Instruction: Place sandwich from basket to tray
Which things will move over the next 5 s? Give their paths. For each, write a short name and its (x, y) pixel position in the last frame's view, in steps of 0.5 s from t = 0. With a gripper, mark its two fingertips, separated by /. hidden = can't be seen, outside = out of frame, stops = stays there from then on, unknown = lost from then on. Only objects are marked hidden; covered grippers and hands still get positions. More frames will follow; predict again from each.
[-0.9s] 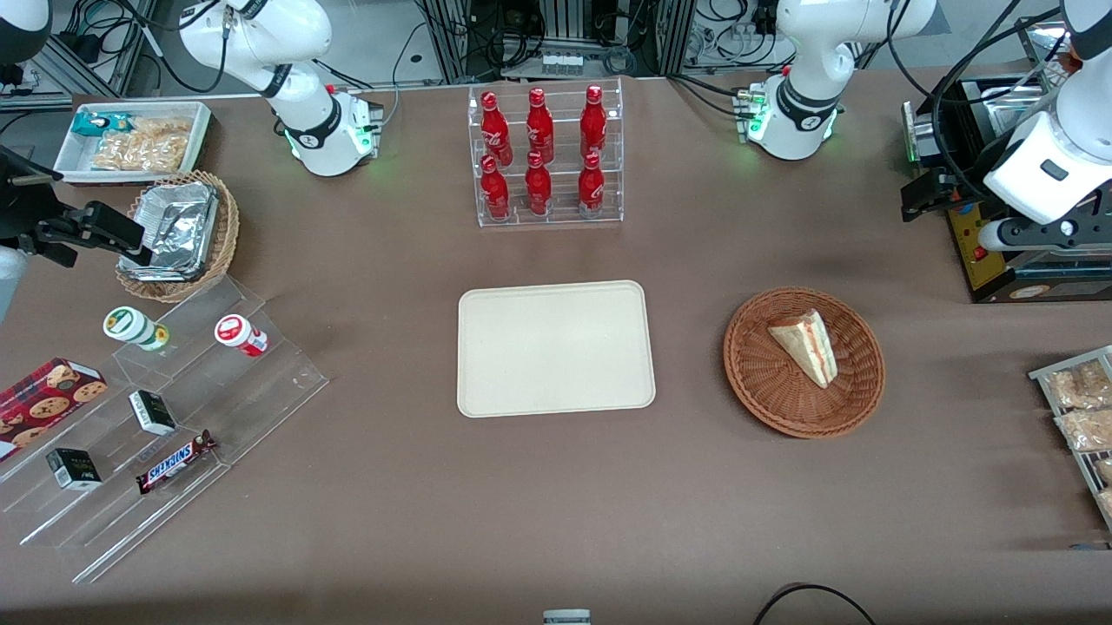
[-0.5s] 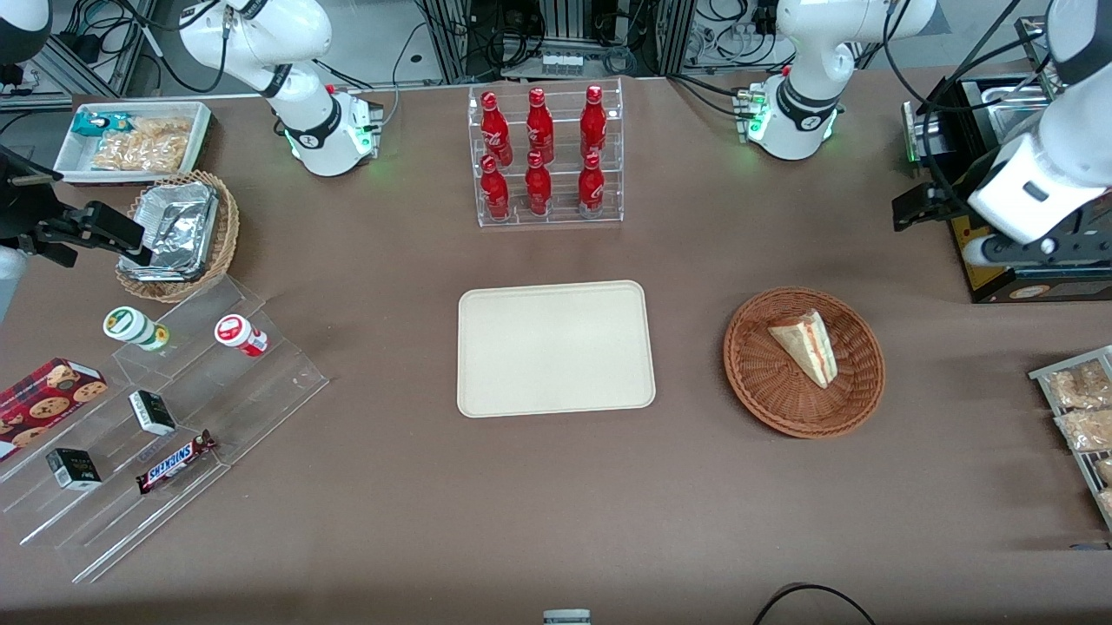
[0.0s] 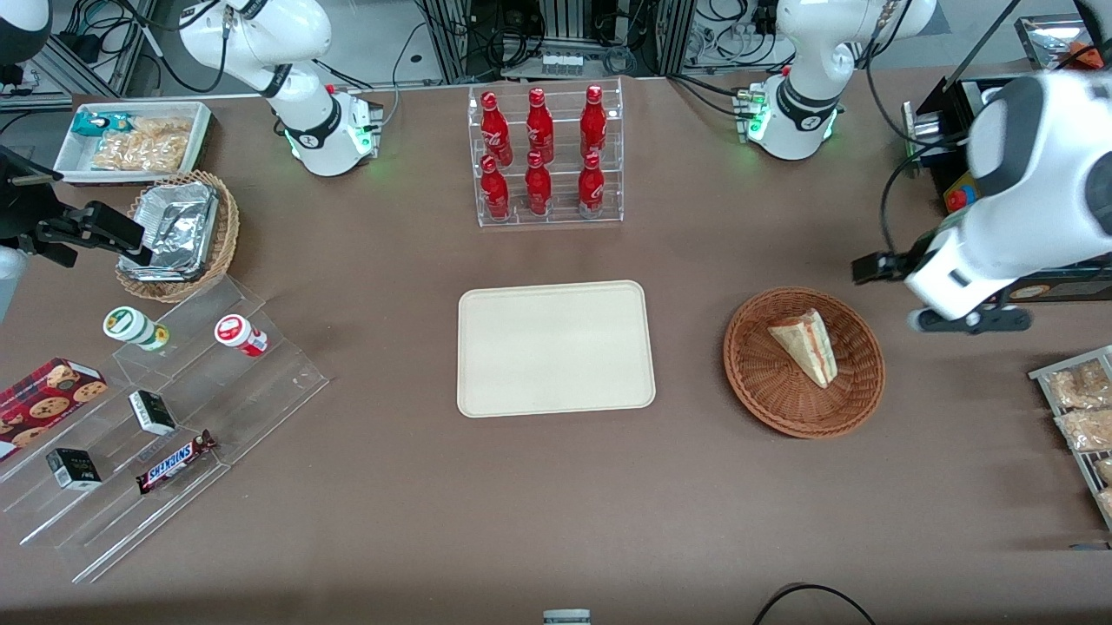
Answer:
wrapped triangular sandwich: (804, 345) (804, 345) (804, 345) (804, 345) (804, 345) (806, 343) (784, 340) (707, 343) (621, 344) (557, 344) (553, 344)
gripper: (860, 278)/(922, 277) (819, 313)/(872, 312) (810, 332)/(853, 312) (798, 345)/(832, 315) (790, 346)/(822, 317) (798, 336)/(810, 325) (792, 320)/(800, 316) (706, 320)/(714, 318) (615, 324)/(622, 323) (552, 323)/(559, 321) (549, 322)/(556, 321)

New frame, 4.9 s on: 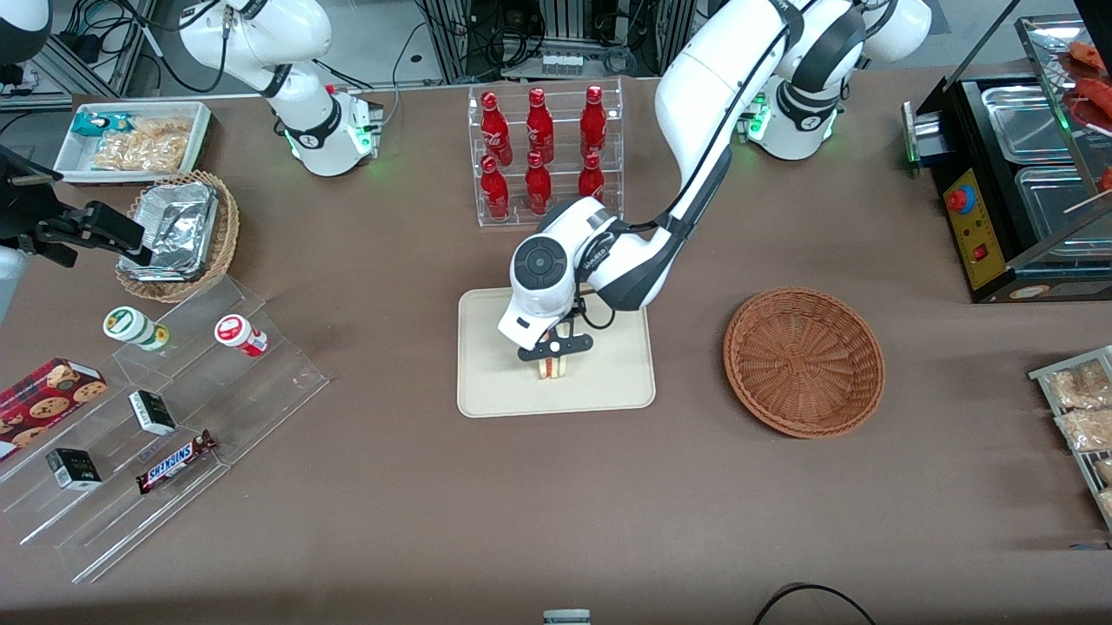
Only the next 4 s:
gripper: (548, 323)/(555, 322) (551, 323)/(558, 322) (532, 328)/(565, 321) (538, 307)/(589, 294) (627, 312)/(679, 291) (711, 312)/(767, 294) (792, 278)/(852, 269) (877, 233)/(942, 234) unknown

